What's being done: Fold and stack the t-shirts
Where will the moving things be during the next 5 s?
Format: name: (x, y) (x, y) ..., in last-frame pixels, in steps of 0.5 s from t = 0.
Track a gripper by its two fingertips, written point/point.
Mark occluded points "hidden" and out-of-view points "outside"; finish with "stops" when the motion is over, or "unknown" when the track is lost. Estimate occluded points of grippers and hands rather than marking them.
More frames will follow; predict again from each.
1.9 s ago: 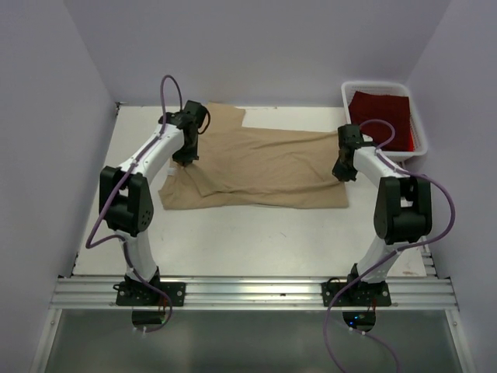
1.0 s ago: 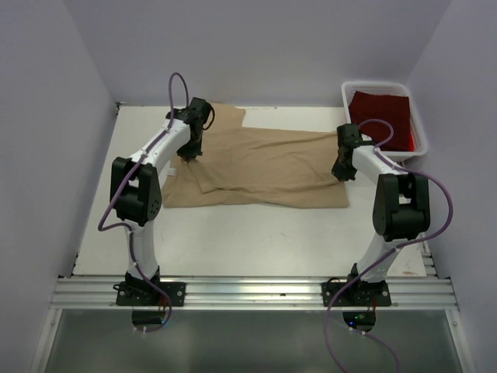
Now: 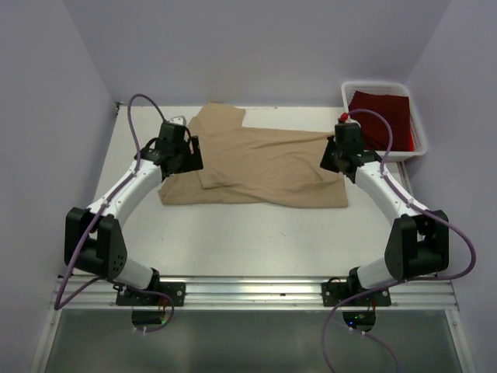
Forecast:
robot's left gripper: (179, 168)/(201, 164) (193, 194)/(193, 194) (188, 198)/(188, 198) (188, 200)/(188, 200) (189, 200)/(189, 200) (189, 200)/(189, 200) (188, 200)/(188, 200) (188, 201)/(188, 201) (188, 201)/(188, 201) (186, 202)/(186, 202) (190, 162)/(190, 161)
robot's right gripper: (321, 163)/(324, 164) (246, 166)/(246, 166) (210, 179)/(210, 179) (206, 182)/(210, 181) (198, 190)/(203, 188) (202, 189)/(207, 186) (205, 184)/(210, 181) (218, 176)/(222, 174) (228, 164)/(233, 161) (252, 154)/(258, 152) (301, 162)/(302, 161)

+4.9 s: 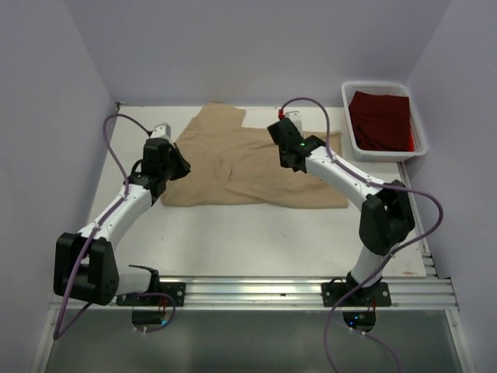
tan t-shirt: (253, 164) (253, 164) (253, 165) (249, 172) (243, 189) (239, 199) (236, 202) stops
robot's left gripper: (188, 165)/(189, 165) (202, 182)/(202, 182) (204, 185)/(204, 185) (198, 194)/(198, 194) (192, 217)/(192, 217) (187, 207)/(193, 205) (190, 141)/(207, 135) (178, 127)/(196, 121) (182, 136)/(199, 131) (189, 133)/(202, 128) (192, 132)/(195, 131)
robot's right gripper: (291, 159)/(296, 159) (317, 184)/(317, 184) (321, 196)/(321, 196) (328, 202)/(328, 202) (328, 221)/(328, 221) (328, 218)/(330, 219) (307, 183)/(329, 187) (307, 184)/(329, 187) (307, 185)/(329, 187) (309, 186)/(327, 189) (314, 188)/(322, 189)

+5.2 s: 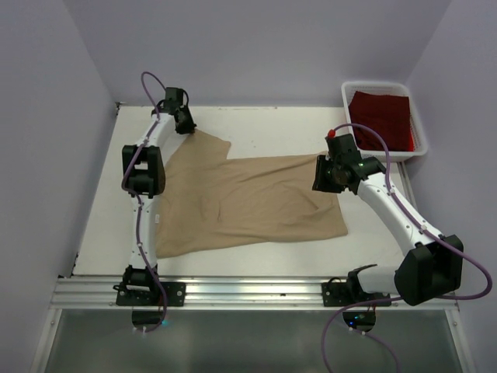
tan t-shirt: (236, 202) (236, 201) (235, 201) (236, 201) (236, 202) (237, 203) (239, 205) (244, 214) stops
robot's left gripper: (192, 132)/(194, 131) (192, 133)/(192, 133) (185, 120)/(185, 120) (182, 132)/(182, 132) (182, 132)/(182, 132) (181, 132)/(181, 132) (170, 152)/(170, 152) (161, 177)/(161, 177) (157, 200)/(157, 200) (145, 213)/(173, 204) (166, 198)/(180, 192)
robot's right gripper: (314, 188)/(322, 189) (315, 187)/(321, 188) (310, 162)/(326, 165) (319, 146)/(330, 150) (323, 155)/(326, 156) (326, 156)/(326, 156) (337, 162)/(337, 162) (344, 186)/(344, 186) (343, 197)/(343, 197) (335, 197)/(347, 200) (331, 188)/(331, 188)

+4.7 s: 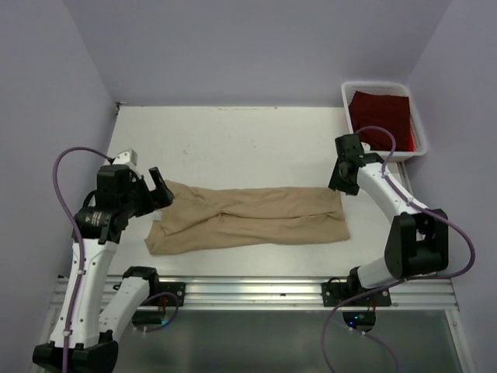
tan t-shirt: (243, 218) (243, 218) (244, 217) (245, 206) (246, 193) (242, 196) (240, 205) stops
robot's left gripper: (145, 204)/(173, 195) (180, 200)/(180, 200) (188, 223)/(188, 223) (199, 177)/(199, 177) (212, 153)/(212, 153) (224, 144)/(224, 144) (238, 143)/(238, 143) (202, 97)/(222, 94) (212, 190)/(233, 189) (212, 220)/(233, 219) (219, 233)/(241, 232)
robot's right gripper: (336, 189)/(346, 193) (325, 190)/(325, 190) (320, 204)/(320, 204) (320, 204)/(320, 204) (290, 220)/(290, 220) (261, 257)/(261, 257) (247, 268)/(247, 268) (239, 229)/(256, 225) (248, 146)/(262, 146) (253, 141)/(261, 142) (252, 148)/(258, 150)

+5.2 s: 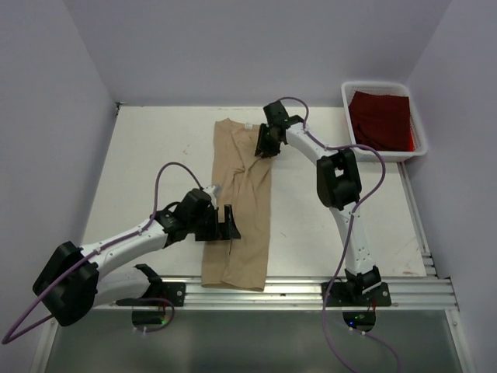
robot's right gripper: (256, 154)/(263, 156) (257, 150)/(264, 151) (258, 150)/(265, 152) (259, 154)/(266, 156) (261, 157)/(263, 157) (260, 152)/(261, 152) (255, 144)/(257, 145) (255, 145)/(258, 146) (257, 151)/(261, 152) (256, 152)/(256, 152) (231, 152)/(231, 152)

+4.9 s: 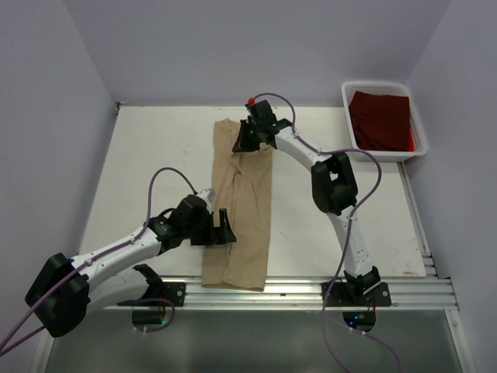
robot's left gripper: (213, 240)/(235, 239) (212, 240)/(234, 239) (212, 240)/(234, 239) (212, 240)/(234, 239) (211, 237)/(233, 235) (224, 234)/(225, 233) (226, 242)/(226, 242) (226, 259)/(226, 259) (230, 251)/(230, 251) (237, 257)/(237, 257) (232, 239)/(232, 239)
robot's right gripper: (234, 151)/(234, 151) (226, 162)/(226, 162) (225, 165)/(225, 165) (223, 171)/(228, 171) (217, 175)/(223, 175) (247, 185)/(247, 185) (250, 242)/(250, 242) (245, 249)/(245, 249) (245, 256)/(245, 256) (245, 256)/(245, 256) (256, 243)/(257, 243)

